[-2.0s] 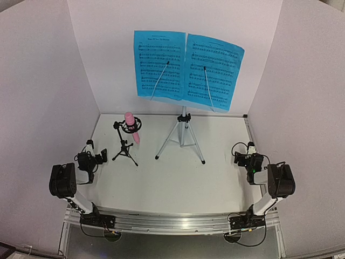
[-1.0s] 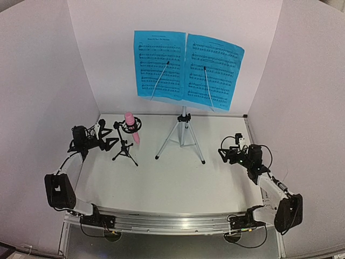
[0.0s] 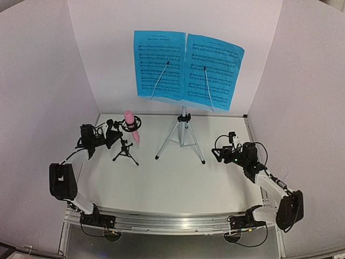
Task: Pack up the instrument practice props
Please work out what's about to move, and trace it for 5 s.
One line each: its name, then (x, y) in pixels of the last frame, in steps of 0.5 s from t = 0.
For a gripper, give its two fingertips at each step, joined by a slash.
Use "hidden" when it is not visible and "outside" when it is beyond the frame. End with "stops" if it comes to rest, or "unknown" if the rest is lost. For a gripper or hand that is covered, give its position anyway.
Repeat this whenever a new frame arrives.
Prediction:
pink microphone: (132, 125) (136, 135) (137, 140) (139, 143) (140, 145) (140, 145) (140, 145) (139, 144) (142, 145) (141, 148) (142, 149)
black tripod microphone stand: (126, 138) (130, 147) (132, 153) (133, 155) (134, 156) (134, 156) (134, 156) (134, 156) (135, 158) (135, 161) (136, 161)
left gripper: (123, 134)/(121, 133) (126, 144)/(124, 143) (128, 151)/(126, 149) (129, 154)/(127, 152) (129, 155)/(128, 153) (129, 155)/(128, 153) (129, 155)/(128, 153) (129, 154)/(128, 153) (131, 156)/(130, 154) stops
right gripper: (211, 150)/(215, 148) (188, 151)/(192, 151) (157, 165)/(164, 169) (138, 164)/(143, 167) (132, 161)/(133, 157) (131, 161)/(132, 158) (130, 161)/(131, 159) (130, 161)/(131, 159) (132, 165)/(133, 162) (134, 166)/(134, 164) (134, 168)/(135, 165)

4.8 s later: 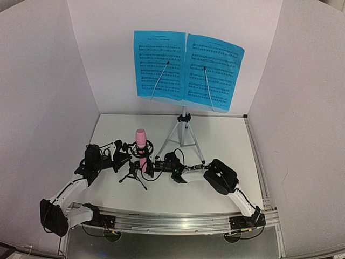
pink microphone: (142, 149) (143, 149) (144, 149) (144, 148) (144, 148) (144, 149) (137, 146) (130, 143) (132, 146) (134, 148) (134, 149)
left gripper: (132, 157)/(131, 155) (133, 158)/(132, 156) (133, 158)/(132, 156) (133, 158)/(132, 155) (133, 158)/(132, 156) (133, 158)/(132, 155) (133, 162)/(132, 156) (132, 165)/(130, 155) stops
right gripper: (134, 166)/(134, 164) (135, 171)/(137, 167) (135, 173)/(139, 168) (134, 166)/(135, 163) (132, 164)/(133, 162) (132, 164)/(133, 162) (132, 164)/(133, 162) (132, 164)/(133, 162) (134, 165)/(135, 163) (138, 165)/(140, 163) (133, 150)/(138, 147)

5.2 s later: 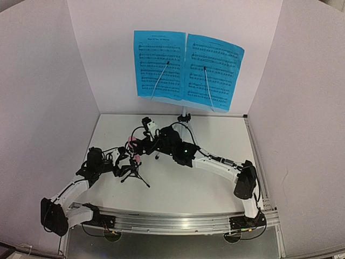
pink microphone: (134, 149) (134, 149) (134, 142) (135, 131) (135, 120) (151, 124) (157, 133) (153, 142) (148, 152) (142, 166) (130, 163)
black tripod microphone stand: (134, 161) (134, 161) (134, 161) (133, 160) (133, 159) (133, 159) (122, 149) (110, 135) stops
left gripper: (133, 167)/(129, 156) (134, 167)/(130, 156) (134, 167)/(131, 157) (135, 167)/(132, 158) (136, 167)/(133, 159) (135, 165)/(133, 161) (124, 154)/(122, 152) (113, 141)/(110, 138) (114, 143)/(109, 135) (111, 146)/(104, 135) (129, 173)/(125, 159)
right gripper: (129, 142)/(136, 139) (128, 145)/(135, 140) (128, 138)/(136, 134) (129, 128)/(138, 124) (130, 118)/(140, 114) (147, 119)/(158, 115) (153, 126)/(165, 122) (150, 134)/(162, 128) (145, 142)/(156, 137) (138, 154)/(147, 150) (129, 149)/(137, 146)

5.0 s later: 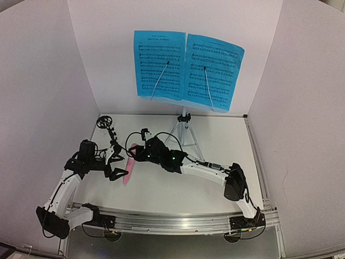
pink microphone: (130, 163) (125, 162) (111, 167) (99, 174) (95, 168) stops
left gripper: (129, 173)/(125, 159) (129, 168)/(125, 161) (113, 171)/(109, 167) (101, 178)/(96, 175) (98, 171)/(92, 170) (100, 169)/(92, 168) (102, 160)/(95, 159) (105, 145)/(99, 144) (122, 107)/(114, 102) (134, 82)/(126, 76) (138, 77)/(132, 73)
right gripper: (129, 149)/(137, 146) (125, 148)/(134, 144) (133, 155)/(138, 152) (138, 152)/(144, 149) (140, 153)/(146, 149) (141, 153)/(146, 150) (146, 158)/(152, 154) (162, 166)/(169, 163) (162, 165)/(172, 158) (158, 113)/(172, 108) (154, 93)/(168, 91)

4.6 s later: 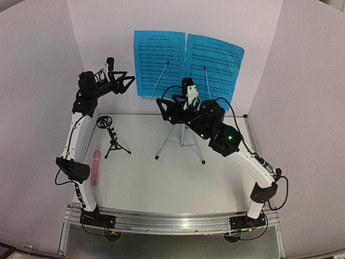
blue music sheet with title: (160, 65) (160, 65) (160, 65) (160, 65) (160, 65) (154, 73) (141, 88) (128, 103) (124, 137) (127, 167) (129, 175)
left gripper: (135, 78)/(128, 72) (138, 77)/(133, 73) (141, 76)/(138, 73) (143, 76)/(142, 74) (143, 75)/(142, 74) (136, 83)/(135, 82) (123, 98)/(122, 97) (110, 113)/(109, 112) (111, 143)/(110, 141) (116, 169)/(114, 167) (115, 177)/(114, 175)
right gripper: (157, 100)/(172, 96) (154, 92)/(167, 90) (151, 84)/(161, 83) (153, 83)/(159, 82) (154, 84)/(157, 83) (154, 85)/(156, 84) (153, 85)/(157, 85) (152, 86)/(157, 85) (150, 89)/(159, 87) (149, 91)/(160, 88) (148, 92)/(160, 89)

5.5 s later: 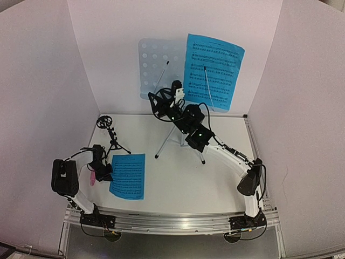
left gripper: (113, 181)/(112, 179) (112, 175)/(110, 170) (110, 154)/(106, 150) (124, 120)/(116, 117) (163, 104)/(155, 96) (204, 108)/(195, 98) (214, 106)/(205, 98) (215, 100)/(207, 94) (214, 97)/(209, 94) stops
right gripper: (149, 93)/(161, 90) (147, 98)/(160, 94) (150, 106)/(162, 100) (183, 112)/(197, 105) (219, 92)/(235, 90) (235, 90)/(247, 90) (238, 83)/(243, 83) (232, 82)/(236, 80) (229, 82)/(232, 80) stops

